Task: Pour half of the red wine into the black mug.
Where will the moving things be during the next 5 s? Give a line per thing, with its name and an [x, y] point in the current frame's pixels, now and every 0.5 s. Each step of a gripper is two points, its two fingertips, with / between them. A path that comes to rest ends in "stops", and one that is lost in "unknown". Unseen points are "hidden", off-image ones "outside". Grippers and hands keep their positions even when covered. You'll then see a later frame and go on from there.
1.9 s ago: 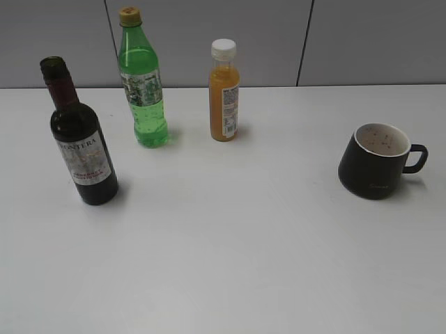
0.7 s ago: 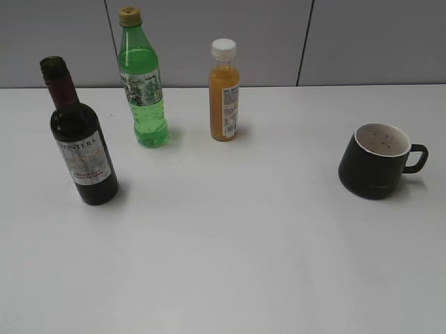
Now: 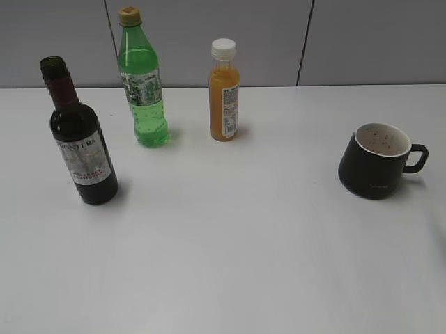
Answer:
black mug: [379, 161] [379, 161] [379, 161] [379, 161] [379, 161] [379, 161] [379, 161] [379, 161] [376, 160] [375, 159] [362, 162]
robot's right gripper: outside [422, 129]/outside [421, 186]/outside [427, 172]/outside [420, 167]/outside [415, 161]/outside [407, 161]/[439, 156] [406, 156]/[438, 150] [399, 152]/[429, 146] [395, 147]/[406, 144] [384, 144]/[388, 143]

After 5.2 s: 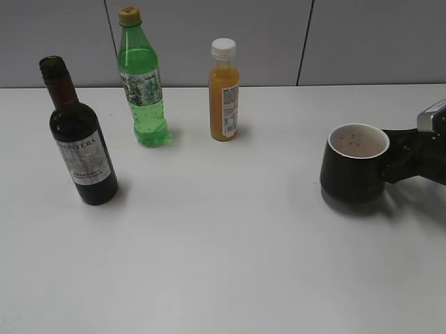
black mug: [355, 163] [290, 154] [270, 169] [249, 185] [238, 190] [230, 189] stops
robot's right gripper: [367, 140]/[370, 138] [281, 123]/[283, 120] [235, 148]/[236, 144] [229, 155]/[231, 151] [230, 156]/[232, 149] [245, 158]/[248, 151] [297, 137]/[309, 124] [368, 81]/[398, 75] [428, 72]/outside outside outside

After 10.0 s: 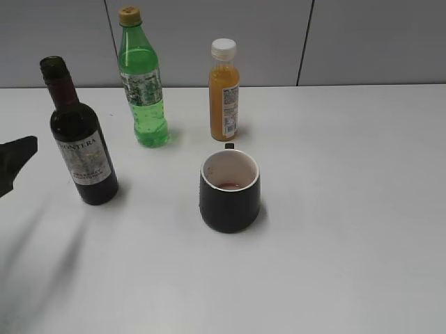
red wine bottle: [80, 136] [80, 136] [80, 136] [80, 136] [80, 136] [83, 134] [87, 129] [77, 125] [64, 120] [95, 140] [118, 144]
robot's left gripper: outside/[19, 136] [11, 134]/[51, 150] [34, 161]/[74, 176] [45, 156]/[83, 172] [67, 130]/[101, 150] [87, 120]/[118, 142] [94, 125]/[118, 141] [82, 123]/[108, 137] [62, 120]/[97, 128] [89, 147]/[128, 153] [109, 149]/[149, 158]

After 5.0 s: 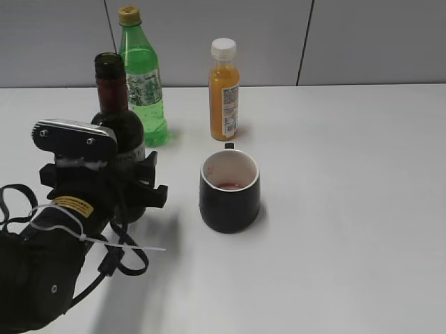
red wine bottle: [120, 144] [122, 138] [125, 126] [132, 130] [131, 137] [130, 145] stops
robot's left gripper: [110, 147]/[149, 156] [106, 140]/[146, 153] [104, 117]/[140, 137] [109, 119]/[135, 149] [112, 126]/[130, 157] [115, 121]/[124, 155] [120, 120]/[123, 154] stops

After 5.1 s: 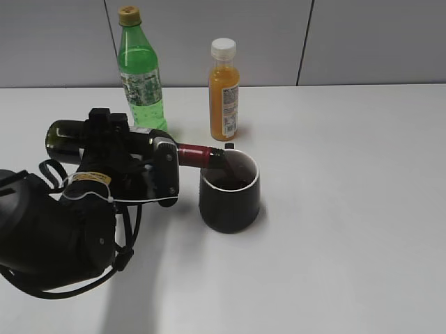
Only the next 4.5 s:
red wine bottle: [128, 147] [128, 147] [128, 146] [128, 144] [129, 139] [130, 133] [137, 129] [145, 123] [145, 105] [113, 113]
robot's left gripper: [119, 120]/[122, 153] [119, 120]/[122, 153] [119, 119]/[121, 152] [119, 119]/[121, 152] [119, 119]/[121, 152] [120, 104]/[123, 138] [113, 105]/[123, 139] [127, 109]/[151, 138] [130, 104]/[166, 121] [107, 117]/[141, 126]

